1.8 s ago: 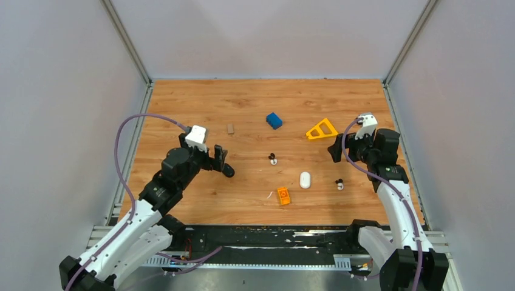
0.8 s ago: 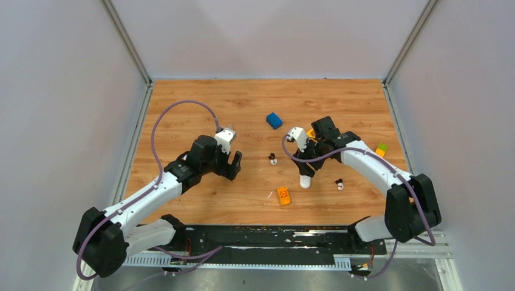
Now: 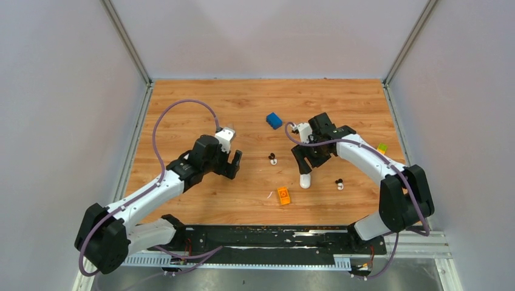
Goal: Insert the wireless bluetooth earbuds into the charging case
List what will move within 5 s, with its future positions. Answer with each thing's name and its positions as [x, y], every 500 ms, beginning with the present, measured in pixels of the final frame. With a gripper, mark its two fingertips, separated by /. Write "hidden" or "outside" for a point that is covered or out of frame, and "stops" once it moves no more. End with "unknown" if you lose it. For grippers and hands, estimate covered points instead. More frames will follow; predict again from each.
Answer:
white charging case: [305, 180] [305, 180] [308, 180] [309, 180] [310, 179] [302, 174] [298, 171] [297, 171] [288, 182] [285, 188] [288, 189]
robot's left gripper: [220, 158]/[238, 167] [220, 159]/[239, 168] [222, 158]/[240, 167] [223, 159]/[241, 168] [232, 162]/[247, 170] [276, 165]/[286, 168] [292, 168]/[300, 168] [295, 170]/[300, 170] [287, 180]/[290, 183] [282, 178]/[284, 183] [287, 183]/[288, 188]
robot's right gripper: [301, 173]/[313, 164] [298, 179]/[309, 171] [304, 181]/[315, 172] [305, 184]/[313, 176] [306, 183]/[311, 177] [300, 177]/[303, 169] [298, 179]/[300, 170] [298, 179]/[301, 170] [295, 186]/[298, 171] [293, 190]/[292, 180] [293, 190]/[292, 184]

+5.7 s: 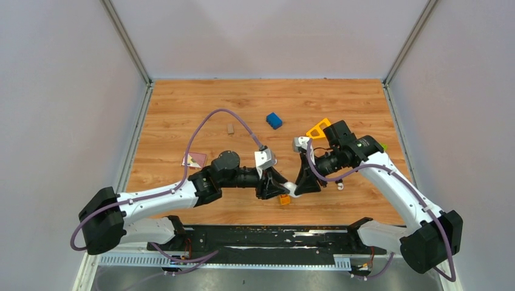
white charging case: [291, 190] [292, 188] [293, 189] [294, 190] [296, 198] [295, 198] [296, 197] [299, 195] [300, 196] [302, 189] [305, 180]
robot's left gripper: [287, 181]/[289, 190] [289, 183]/[292, 196] [292, 188]/[294, 197] [295, 190]/[296, 196] [293, 202]/[294, 208] [291, 199]/[292, 205] [292, 197]/[292, 203] [296, 198]/[297, 203] [297, 199]/[297, 204] [298, 198]/[300, 208] [300, 190]/[304, 201]
robot's right gripper: [295, 193]/[294, 188] [297, 191]/[297, 185] [298, 192]/[298, 187] [300, 194]/[300, 188] [296, 188]/[296, 181] [306, 171]/[306, 163] [308, 193]/[306, 178] [304, 197]/[302, 188] [303, 191]/[302, 189] [303, 188]/[303, 187] [308, 176]/[309, 175]

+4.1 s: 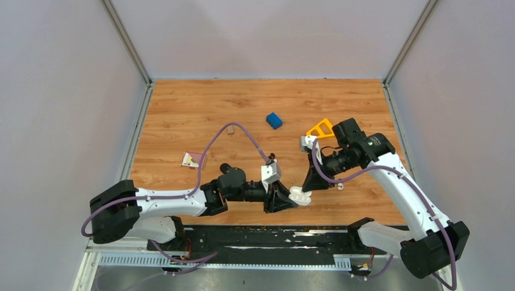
white charging case: [300, 196] [303, 187] [306, 178] [307, 174] [307, 174] [307, 174] [307, 175] [307, 175] [307, 178] [296, 180] [293, 182]
robot's left gripper: [297, 198]/[298, 204] [299, 197]/[302, 208] [302, 187]/[307, 196] [303, 181]/[306, 185] [310, 179]/[311, 181] [310, 180]/[311, 181] [310, 178]/[310, 179] [309, 176]/[308, 175] [308, 178]/[308, 178] [298, 182]/[298, 187] [288, 183]/[289, 190]
robot's right gripper: [303, 190]/[302, 188] [305, 187]/[305, 186] [310, 170]/[310, 169] [310, 168]/[311, 167] [310, 169]/[310, 168] [310, 169]/[310, 168] [310, 169]/[310, 168] [310, 169]/[310, 168] [310, 170]/[310, 167] [303, 163]/[304, 149] [301, 177]/[299, 164]

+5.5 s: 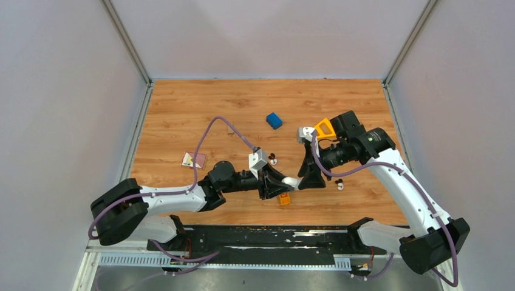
white charging case: [291, 183] [291, 183] [291, 183] [291, 184] [292, 184] [292, 184] [293, 185] [294, 188] [285, 181] [271, 171] [254, 171]
robot's left gripper: [293, 182]/[294, 188] [293, 182]/[294, 188] [293, 182]/[294, 188] [288, 181]/[292, 195] [290, 183]/[293, 195] [291, 184]/[293, 192] [292, 187]/[294, 192] [291, 191]/[292, 196] [284, 183]/[285, 188] [267, 173]/[268, 179] [252, 176]/[254, 182]
robot's right gripper: [299, 187]/[298, 176] [298, 185]/[297, 175] [297, 185]/[296, 181] [297, 187]/[296, 182] [298, 185]/[298, 180] [299, 185]/[299, 180] [300, 187]/[300, 182] [298, 182]/[297, 175] [305, 162]/[305, 153] [316, 170]/[317, 166] [286, 165]/[286, 161]

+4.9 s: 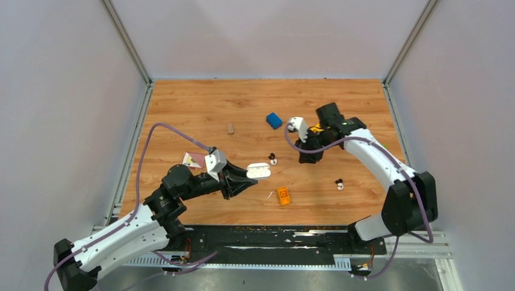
white charging case: [258, 170] [239, 174] [235, 173] [233, 173] [232, 172] [232, 172] [232, 172] [233, 173] [235, 173] [236, 174] [239, 174]
robot's left gripper: [255, 175]/[257, 180] [239, 177]/[241, 183] [234, 178]/[237, 183] [233, 177]/[236, 182] [232, 177]/[234, 182] [231, 177]/[234, 182] [232, 177]/[234, 182] [234, 178]/[236, 183] stops
robot's right gripper: [300, 162]/[301, 158] [279, 160]/[279, 156] [275, 163]/[274, 159] [275, 166]/[274, 161] [275, 168]/[274, 163] [273, 164]/[272, 159] [273, 162]/[272, 158] [275, 163]/[273, 158] [273, 165]/[272, 160] [271, 161]/[271, 158] [277, 157]/[277, 156]

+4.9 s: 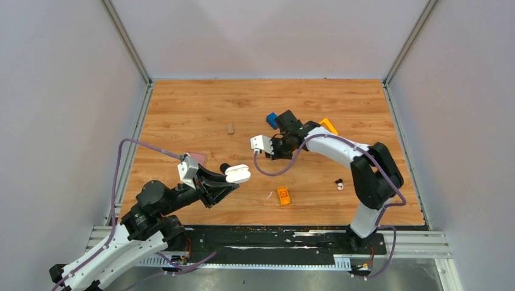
white charging case: [237, 174] [254, 175] [263, 175] [265, 175] [266, 174] [266, 174] [266, 173] [267, 173] [265, 175] [261, 176] [257, 176]
white earbud: hidden [282, 182] [280, 179] [276, 173] [273, 173] [271, 175] [271, 175] [272, 175] [270, 177] [266, 177] [262, 178]
robot's left gripper: [237, 178]/[239, 183] [253, 179]/[255, 184] [261, 180]/[263, 185] [262, 180]/[264, 185] [263, 178]/[265, 183] [264, 178]/[265, 183] [264, 178]/[266, 182] [264, 178]/[266, 183] [262, 179]/[263, 184] [255, 181]/[256, 186] [256, 180]/[257, 186]
robot's right gripper: [275, 158]/[275, 157] [285, 174]/[285, 173] [282, 176]/[282, 175] [277, 171]/[277, 169] [274, 171]/[274, 169] [272, 173]/[271, 172] [273, 174]/[272, 172] [280, 176]/[279, 168] [324, 173]/[326, 167] [340, 162]/[345, 160] [347, 166]/[352, 164]

